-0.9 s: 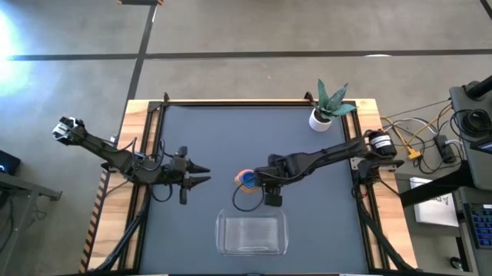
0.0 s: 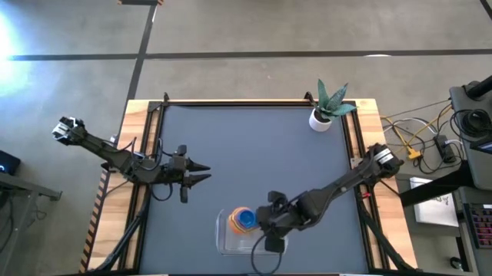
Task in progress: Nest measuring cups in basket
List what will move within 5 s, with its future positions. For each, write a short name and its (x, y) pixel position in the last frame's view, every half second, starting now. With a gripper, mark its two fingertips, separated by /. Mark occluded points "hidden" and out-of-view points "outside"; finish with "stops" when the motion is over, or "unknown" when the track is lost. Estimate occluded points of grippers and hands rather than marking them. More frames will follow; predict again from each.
nested colorful measuring cups: (250, 220) (248, 230) stops
robot's left gripper: (210, 169)/(210, 174) (210, 169)/(210, 174) (210, 169)/(210, 174) (201, 166)/(201, 170) (176, 155)/(176, 155) (164, 147)/(164, 147) (180, 160)/(180, 160) (186, 173)/(186, 173) (191, 175)/(191, 175) (179, 180)/(179, 180) (186, 186)/(186, 186)
robot's right gripper: (262, 227)/(262, 221) (261, 235)/(262, 229) (259, 240)/(260, 225) (268, 223)/(266, 206) (297, 191)/(295, 181) (324, 176)/(323, 174) (334, 169)/(333, 167) (331, 174)/(331, 173) (328, 188)/(328, 187) (326, 197)/(325, 196) (327, 199)/(326, 198)

